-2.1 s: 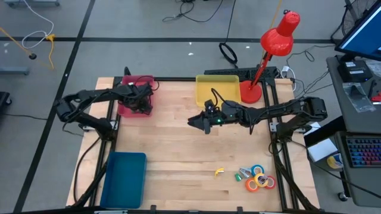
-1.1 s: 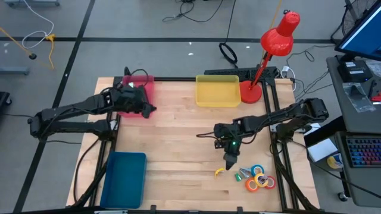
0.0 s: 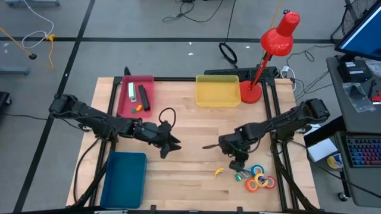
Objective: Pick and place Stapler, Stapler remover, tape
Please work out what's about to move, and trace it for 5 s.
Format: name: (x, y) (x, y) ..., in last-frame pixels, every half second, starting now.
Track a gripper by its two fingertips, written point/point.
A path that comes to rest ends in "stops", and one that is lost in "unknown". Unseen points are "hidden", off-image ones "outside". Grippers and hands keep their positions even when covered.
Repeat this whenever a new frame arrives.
small green stapler: (238, 177) (238, 177) hidden hidden (238, 177) (238, 177) (238, 177) (238, 177) (236, 176) (232, 172) (215, 152)
robot's left gripper: (181, 142)/(182, 148) (182, 136)/(183, 141) (181, 138)/(182, 144) (181, 137)/(182, 143) (181, 135)/(182, 142) (181, 135)/(182, 142) (181, 135)/(182, 142) (182, 134)/(182, 141) (182, 133)/(182, 140) (182, 132)/(183, 139) (184, 139)/(183, 146)
robot's right gripper: (237, 173)/(240, 169) (240, 182)/(244, 178) (236, 182)/(240, 178) (236, 180)/(241, 177) (235, 178)/(240, 176) (235, 178)/(241, 176) (236, 177)/(241, 175) (234, 179)/(239, 177) (235, 177)/(238, 176) (230, 172)/(232, 171) (217, 158)/(218, 157)

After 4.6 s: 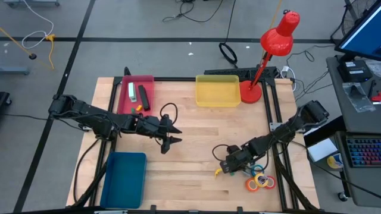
small green stapler: (232, 172) (211, 147) (199, 131) (197, 125) (196, 124) (196, 125) (196, 126) (195, 130) (167, 120) hidden hidden
robot's left gripper: (182, 133)/(183, 140) (185, 140)/(183, 147) (188, 132)/(188, 137) (190, 126)/(190, 130) (197, 127)/(197, 130) (201, 130)/(202, 133) (201, 131)/(201, 133) (199, 136)/(199, 137) (167, 124)/(169, 125) (131, 108)/(133, 108) (125, 109)/(127, 109)
robot's right gripper: (230, 171)/(231, 171) (211, 150)/(212, 150) (197, 128)/(197, 128) (195, 124)/(195, 123) (196, 124)/(196, 124) (196, 125)/(196, 124) (196, 126)/(196, 125) (197, 132)/(198, 130) stops

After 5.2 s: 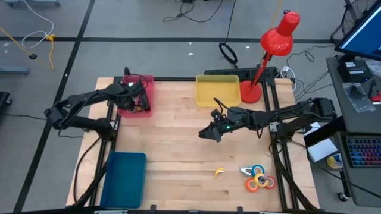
robot's left gripper: (125, 108)/(127, 109) (125, 110)/(128, 110) (125, 109)/(129, 110) (124, 110)/(132, 111) (136, 99)/(144, 101) (164, 113)/(168, 118) (186, 135)/(186, 144) (197, 151)/(197, 160) (197, 155)/(198, 164) (193, 155)/(195, 163) (185, 146)/(185, 154)
robot's right gripper: (198, 135)/(199, 132) (198, 135)/(199, 132) (198, 135)/(199, 132) (198, 135)/(199, 133) (211, 158)/(210, 154) (221, 164)/(220, 160) (226, 164)/(226, 159) (229, 163)/(227, 157) (224, 160)/(223, 155) (223, 165)/(222, 160) (219, 166)/(219, 161)

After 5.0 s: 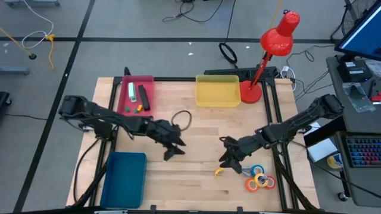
robot's left gripper: (185, 146)/(185, 154) (169, 142)/(168, 149) stops
robot's right gripper: (219, 166)/(219, 161) (209, 177)/(211, 173) (206, 185)/(210, 182) (208, 183)/(213, 180) (208, 180)/(213, 178) (210, 179)/(215, 177) (209, 184)/(214, 181) (214, 184)/(219, 180) (219, 177)/(223, 172) (223, 169)/(228, 165) (225, 166)/(228, 161)

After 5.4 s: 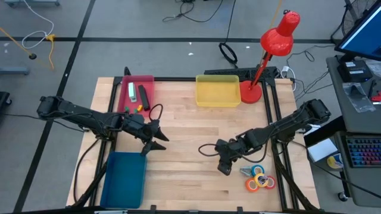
robot's right gripper: (219, 165)/(222, 160) (223, 164)/(223, 157) (227, 169)/(224, 157) (229, 175)/(223, 160) (227, 174)/(220, 161) (227, 173)/(221, 160) (226, 172)/(222, 159) (230, 169)/(226, 156) (236, 166)/(233, 154) (237, 165)/(234, 153) (237, 162)/(235, 155)

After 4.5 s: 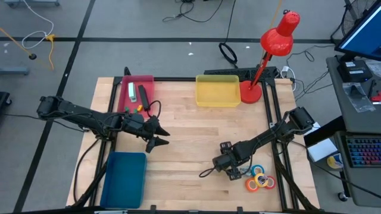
yellow staple remover: hidden hidden hidden hidden hidden (192, 139) (186, 128) stops
robot's left gripper: (170, 136)/(170, 143) (170, 136)/(170, 143) (170, 136)/(170, 143) (170, 136)/(170, 143) (174, 133)/(172, 140) (175, 128)/(173, 135) (174, 123)/(175, 129) (186, 127)/(186, 133) (188, 127)/(189, 134) (188, 124)/(189, 130) (188, 124)/(189, 129)
robot's right gripper: (237, 165)/(234, 153) (237, 162)/(235, 155) (235, 161)/(234, 157) (234, 159)/(234, 157) (216, 154)/(216, 152) (189, 140)/(189, 138) (185, 131)/(185, 130) stops

